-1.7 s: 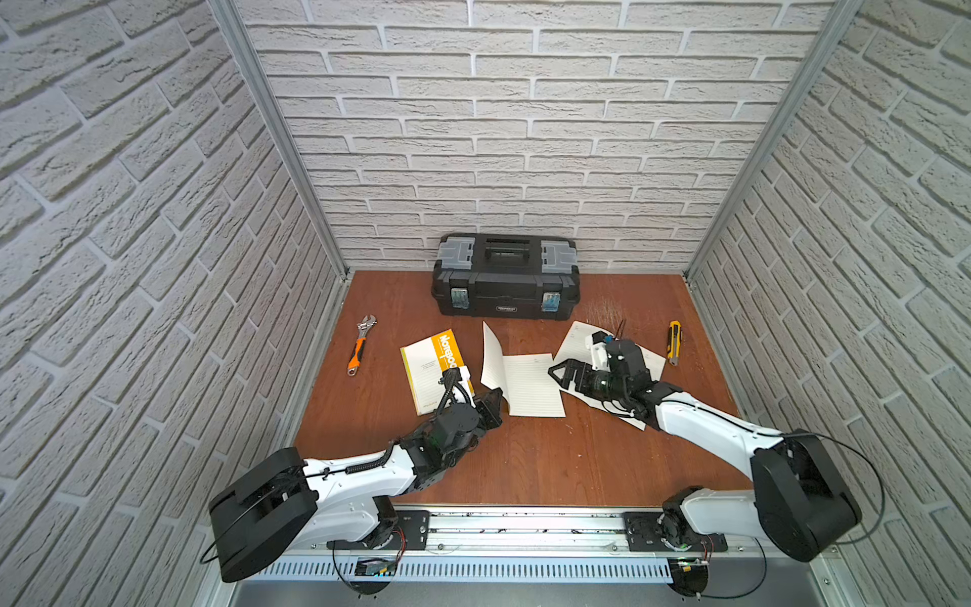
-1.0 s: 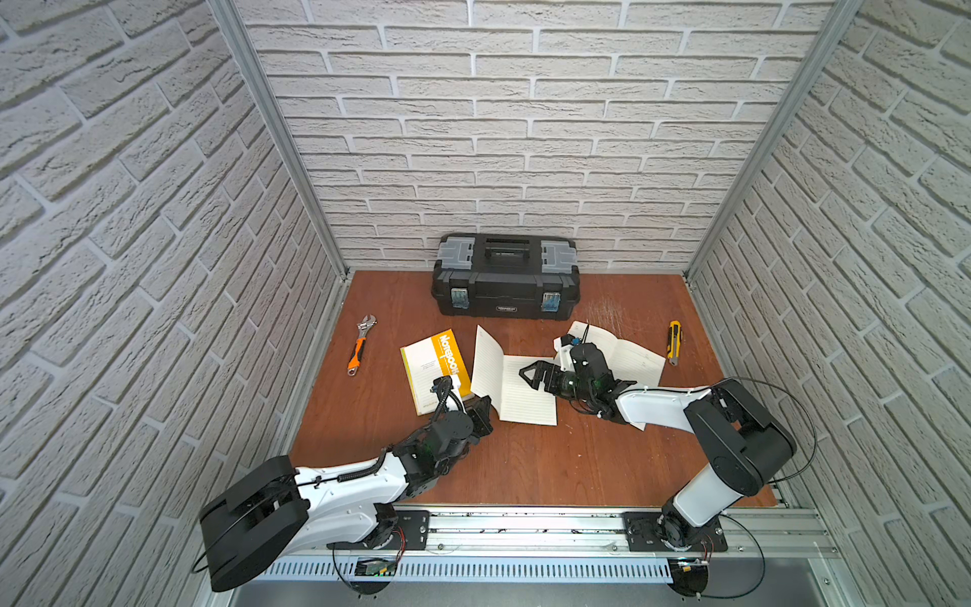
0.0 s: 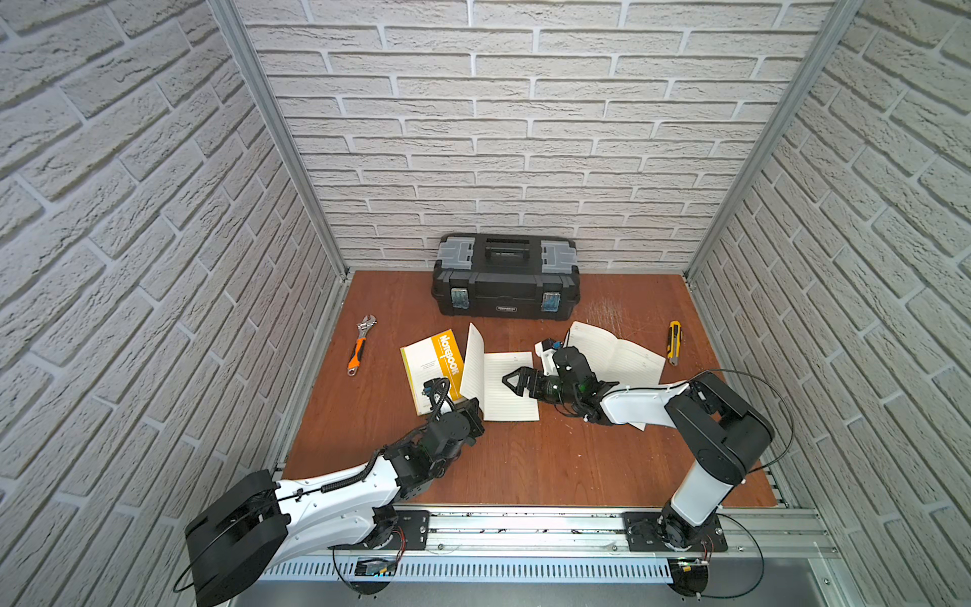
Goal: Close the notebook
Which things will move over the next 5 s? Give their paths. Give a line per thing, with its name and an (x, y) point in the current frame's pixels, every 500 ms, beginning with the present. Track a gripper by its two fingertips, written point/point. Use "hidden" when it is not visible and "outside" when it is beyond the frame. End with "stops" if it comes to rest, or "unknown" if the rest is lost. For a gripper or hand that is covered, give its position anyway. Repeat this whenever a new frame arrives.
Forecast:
robot's left gripper: (476, 400)/(476, 400) (477, 398)/(485, 396) (499, 400)/(509, 399) (509, 403)/(515, 403) (509, 404)/(515, 405) (516, 396)/(530, 398) (512, 403)/(526, 404) (511, 404)/(524, 405) (510, 399)/(523, 400) (489, 405)/(502, 399) (485, 409)/(494, 401)
robot's right gripper: (503, 380)/(527, 387) (501, 380)/(523, 388) (500, 380)/(522, 387) (503, 379)/(526, 387) (503, 361)/(527, 368) (503, 356)/(527, 362) (503, 356)/(527, 362) (495, 351)/(518, 357) (492, 363)/(515, 370) stops

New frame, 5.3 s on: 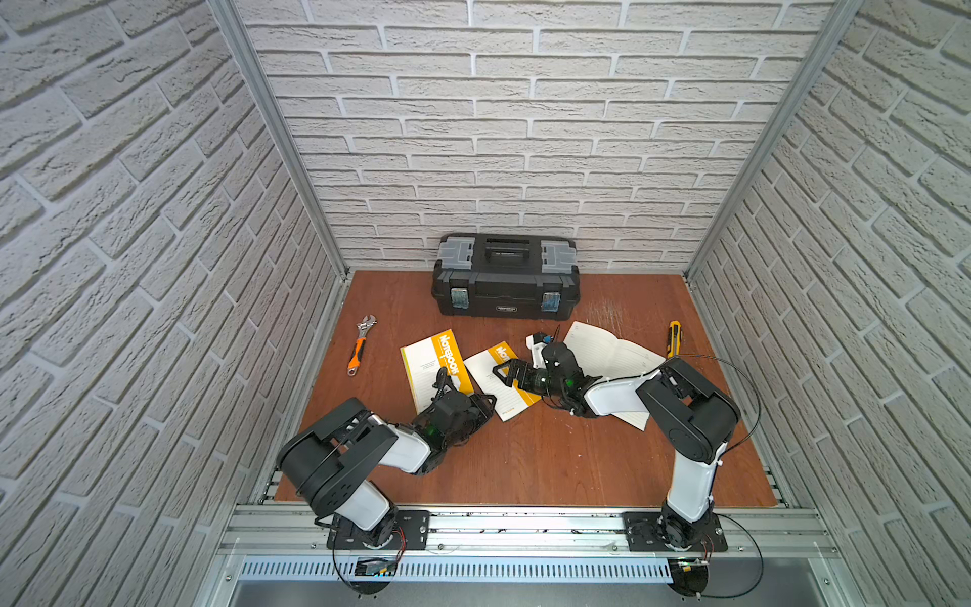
white and orange notebook: (504, 379) (504, 379) (506, 377) (513, 369) (486, 352) (453, 355) (447, 363) (444, 370) stops
robot's left gripper: (486, 407)/(494, 399) (491, 395)/(495, 389) (499, 393)/(501, 391) (506, 383)/(507, 382) (474, 354)/(476, 353) (437, 369)/(438, 367) (432, 370)/(434, 368) (429, 377)/(430, 375) (423, 381)/(425, 379) stops
robot's right gripper: (494, 370)/(516, 377) (495, 370)/(517, 378) (495, 370)/(517, 377) (501, 342)/(522, 346) (513, 350)/(536, 353) (508, 354)/(530, 358) (489, 353)/(509, 357) (457, 351)/(475, 357) (439, 358)/(457, 364) (437, 360)/(455, 366) (433, 365)/(452, 371)

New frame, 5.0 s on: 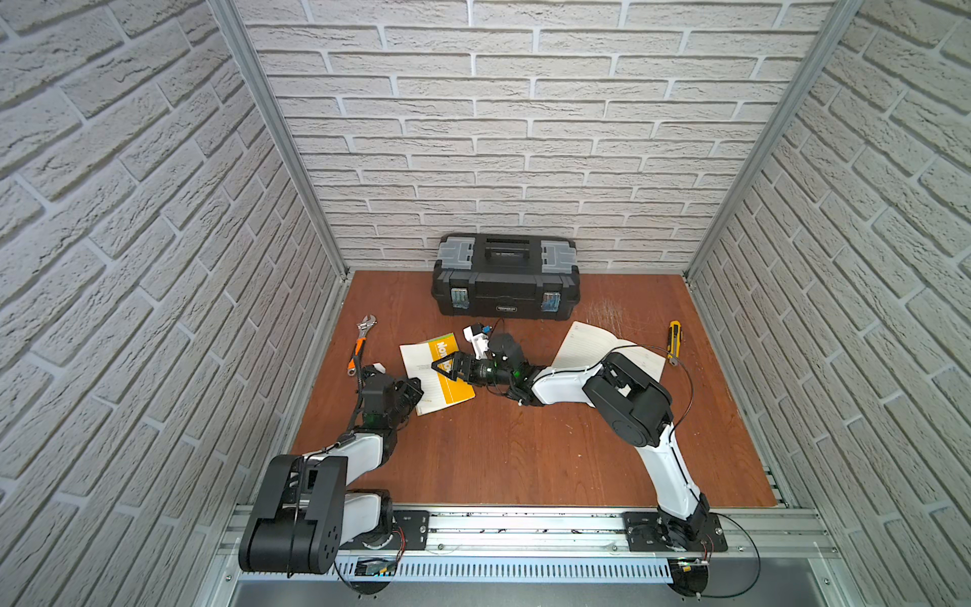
robot's left gripper: (418, 383)/(419, 381) (424, 380)/(425, 379) (415, 386)/(425, 374) (412, 388)/(424, 378) (411, 393)/(425, 382) (412, 394)/(426, 383) (423, 363)/(432, 355) (425, 366)/(435, 358) (425, 351)/(435, 345) (442, 354)/(453, 349) (500, 376)/(510, 371)
robot's right gripper: (433, 365)/(451, 371) (432, 365)/(451, 371) (433, 366)/(452, 373) (433, 366)/(452, 373) (432, 361)/(450, 368) (431, 356)/(449, 361) (432, 355)/(452, 359) (438, 364)/(456, 370) (438, 358)/(457, 362) (471, 333)/(493, 335) (581, 355)/(608, 366)

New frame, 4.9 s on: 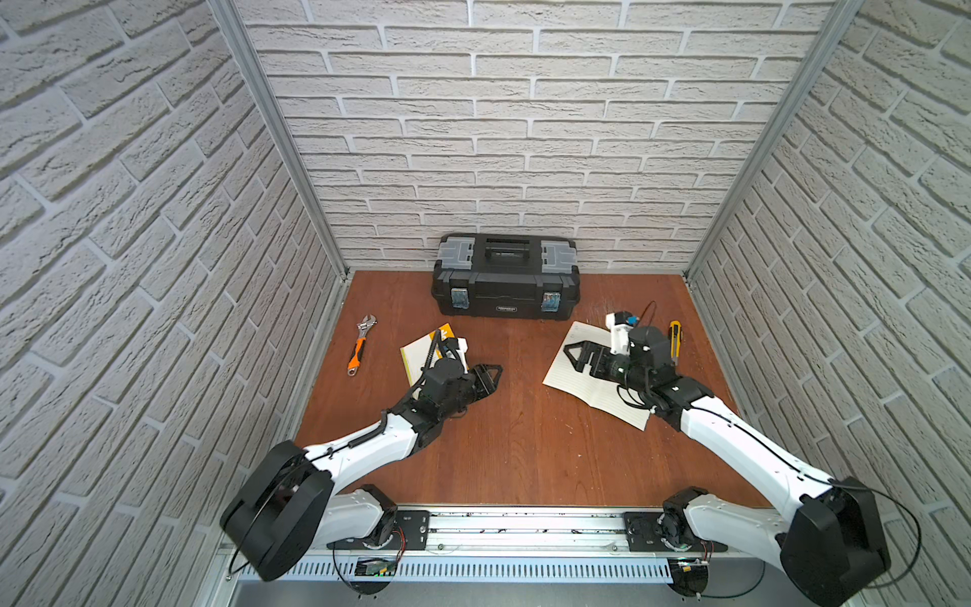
white and orange notebook: (605, 373) (605, 373) (605, 373) (605, 373) (605, 373) (605, 373) (606, 373) (612, 376) (615, 380) (592, 374) (562, 381)
robot's left gripper: (491, 374)/(501, 368) (530, 380)/(538, 374) (544, 390)/(551, 384) (557, 393)/(561, 385) (559, 396)/(562, 388) (565, 389)/(567, 383) (567, 384)/(567, 384) (579, 381)/(579, 381) (581, 377)/(581, 377) (563, 368)/(563, 368) (542, 381)/(542, 381)
robot's right gripper: (565, 349)/(592, 357) (603, 369)/(628, 385) (611, 383)/(637, 401) (609, 388)/(634, 408) (609, 388)/(634, 409) (608, 389)/(633, 408) (608, 389)/(633, 408) (610, 382)/(635, 399) (614, 369)/(637, 386) (613, 371)/(636, 389) (602, 371)/(623, 388)

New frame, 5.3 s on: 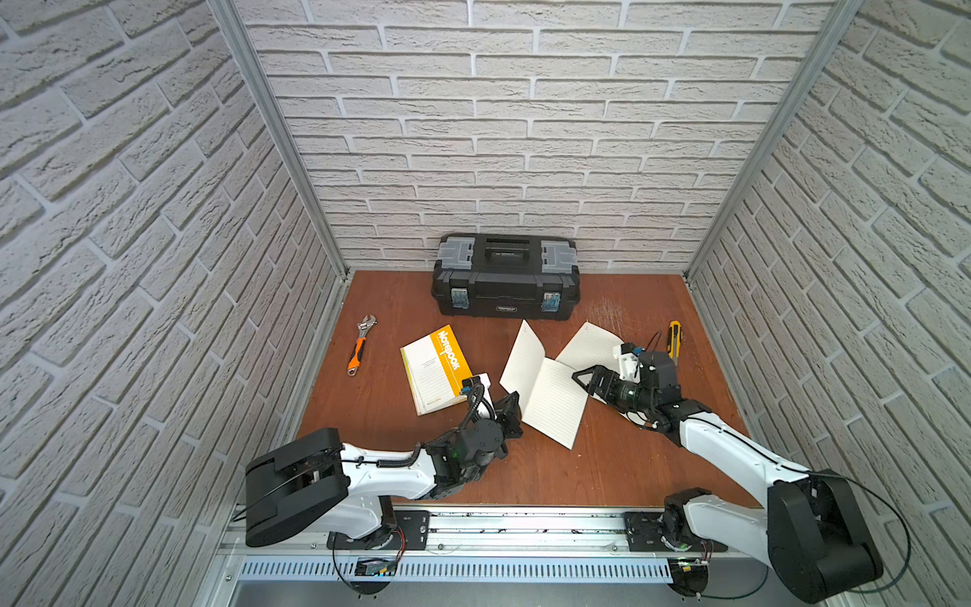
white and orange notebook: (543, 388) (511, 384) (514, 385) (513, 384) (513, 382) (514, 385) (511, 381) (514, 381) (515, 383) stops
robot's left gripper: (517, 393)/(517, 393) (494, 394)/(494, 394) (496, 401)/(497, 401) (494, 401)/(494, 401) (502, 407)/(516, 408) (519, 415)/(530, 419) (520, 412)/(531, 416) (519, 411)/(528, 413) (513, 407)/(524, 408) stops
robot's right gripper: (573, 376)/(595, 390) (540, 380)/(561, 391) (517, 382)/(539, 392) (513, 380)/(533, 390) (513, 380)/(533, 390) (513, 379)/(533, 390) (517, 369)/(539, 378) (516, 365)/(539, 373) (507, 369)/(529, 378) (506, 360)/(527, 367) (500, 370)/(520, 379)

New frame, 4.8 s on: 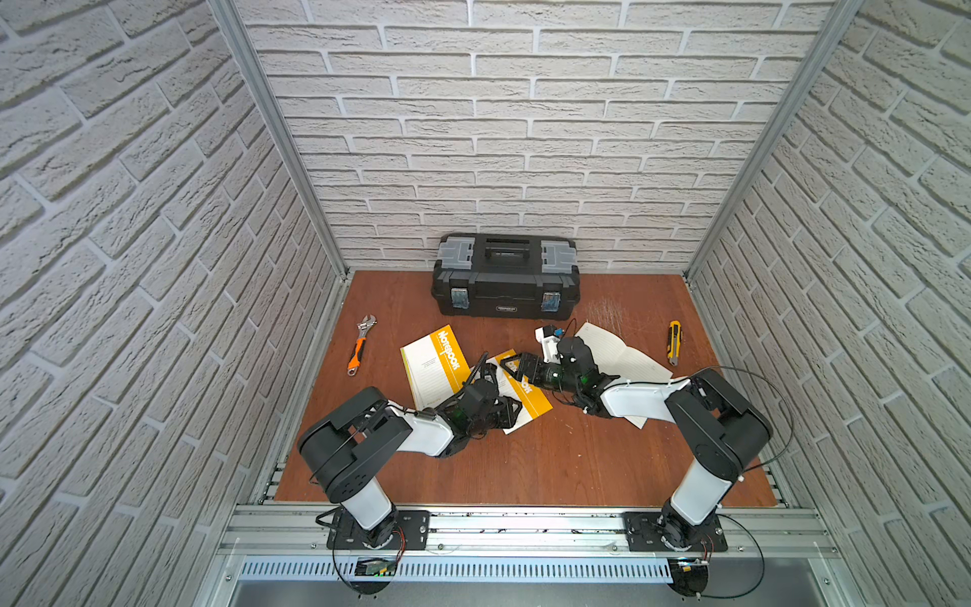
white and orange notebook: (516, 390) (513, 392) (511, 392) (511, 392) (511, 392) (511, 392) (511, 390) (520, 386) (522, 375) (480, 355) (459, 353)
robot's left gripper: (511, 405)/(520, 405) (509, 401)/(519, 400) (480, 411)/(488, 406) (480, 408)/(485, 401) (482, 404)/(486, 397) (482, 407)/(486, 401) (490, 400)/(492, 396) (499, 395)/(499, 395) (509, 373)/(509, 372) (461, 350)/(461, 350) (437, 353)/(437, 352)

